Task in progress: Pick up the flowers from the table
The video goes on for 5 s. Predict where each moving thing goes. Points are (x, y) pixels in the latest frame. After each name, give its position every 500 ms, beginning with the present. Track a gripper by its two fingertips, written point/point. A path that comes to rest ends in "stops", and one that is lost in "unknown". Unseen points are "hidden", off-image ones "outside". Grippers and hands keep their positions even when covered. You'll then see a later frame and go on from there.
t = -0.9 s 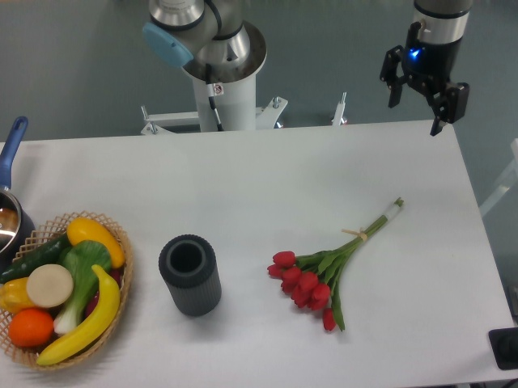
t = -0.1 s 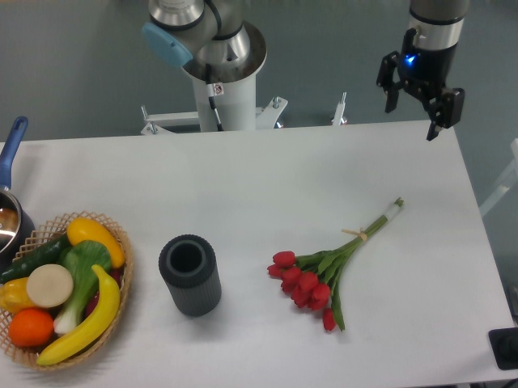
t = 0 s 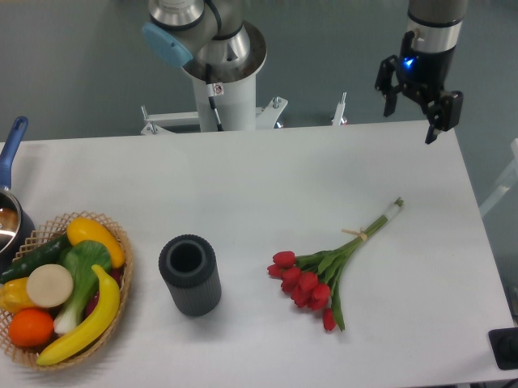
gripper: (429, 139)/(391, 114) (420, 153)/(378, 133) (403, 176)/(360, 159) (388, 214)/(345, 195) (376, 238)/(338, 216) (366, 260)/(330, 235) (353, 268)/(319, 243) (351, 271)/(318, 245) (349, 272)/(317, 247) (345, 276)/(315, 252) (338, 274)/(318, 259)

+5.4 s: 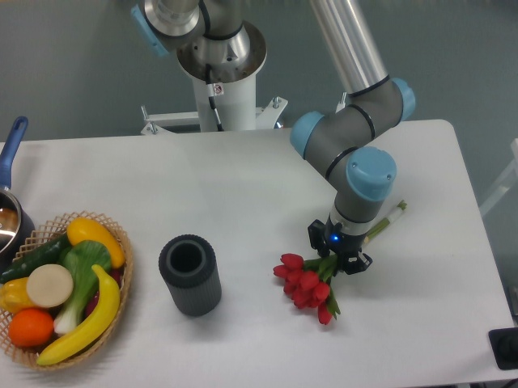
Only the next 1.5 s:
bouquet of red tulips: (330, 266) (320, 257) (310, 247) (302, 240)
gripper: (336, 272)/(323, 262) (345, 267)/(331, 257) (328, 262)/(310, 252) (319, 249)/(298, 238)

